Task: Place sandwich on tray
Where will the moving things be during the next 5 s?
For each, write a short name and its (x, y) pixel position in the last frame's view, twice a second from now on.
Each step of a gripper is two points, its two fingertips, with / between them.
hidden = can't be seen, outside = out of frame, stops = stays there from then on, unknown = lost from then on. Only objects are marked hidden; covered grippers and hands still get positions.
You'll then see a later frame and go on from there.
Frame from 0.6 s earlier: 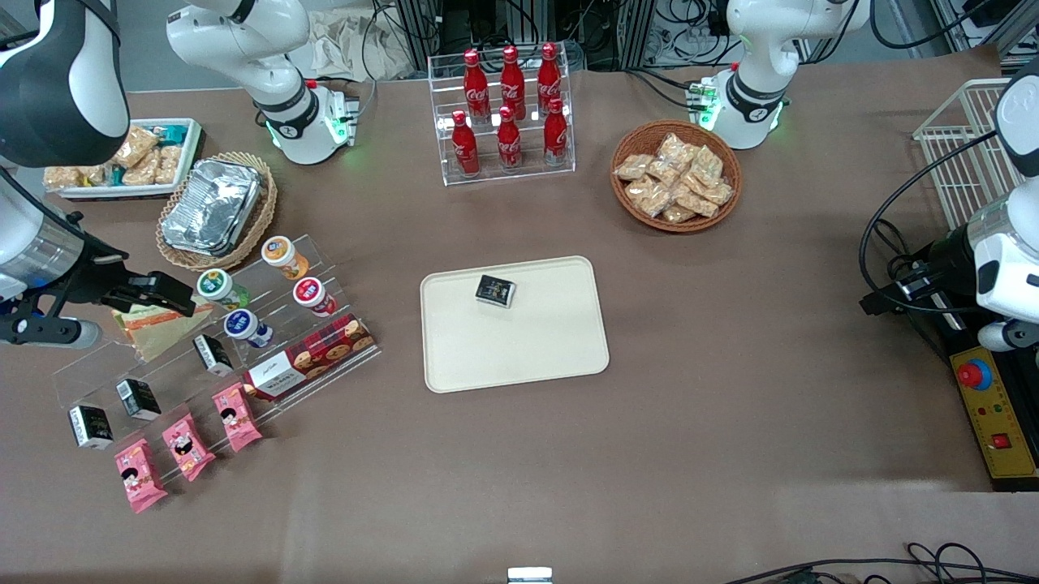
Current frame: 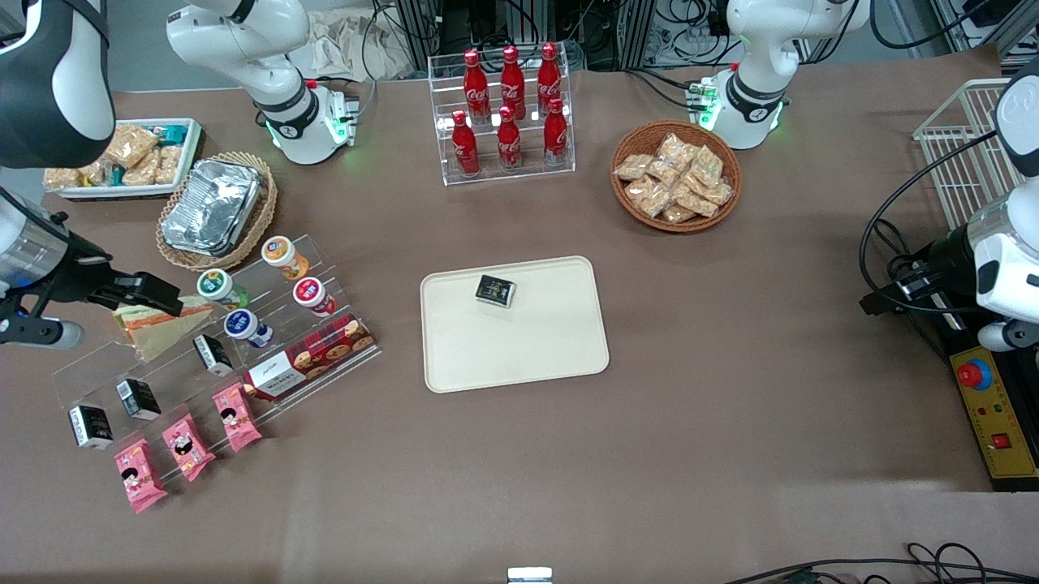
wrapped triangular sandwich: (161, 326) (161, 326) (161, 326) (161, 326) (161, 326) (161, 326) (162, 326) (164, 326) (171, 326) (139, 315) (126, 298)
gripper: (122, 304)/(179, 309) (88, 292)/(135, 318) (85, 274)/(112, 319) (83, 280)/(106, 325) (95, 295)/(116, 337) (114, 306)/(134, 345) (132, 305)/(152, 344) (140, 316)/(155, 338) (150, 324)/(162, 334) (117, 316)/(125, 322) (101, 298)/(110, 303)

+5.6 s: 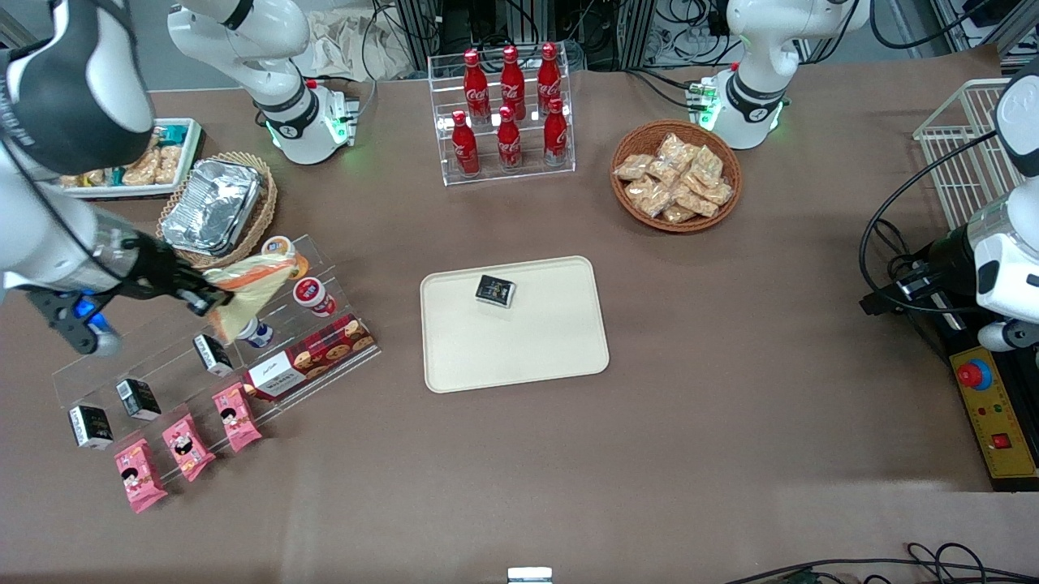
wrapped triangular sandwich: (253, 287) (344, 293) (463, 304) (518, 326) (522, 339) stops
gripper: (219, 291)/(227, 299) (310, 291)/(316, 300) (454, 300)/(457, 311) (497, 324)/(499, 333) (507, 335)/(509, 344) (510, 338)/(511, 348) (510, 334)/(514, 371) (510, 320)/(517, 363) (444, 272)/(471, 312) (306, 262)/(349, 286) (152, 302)/(207, 306)

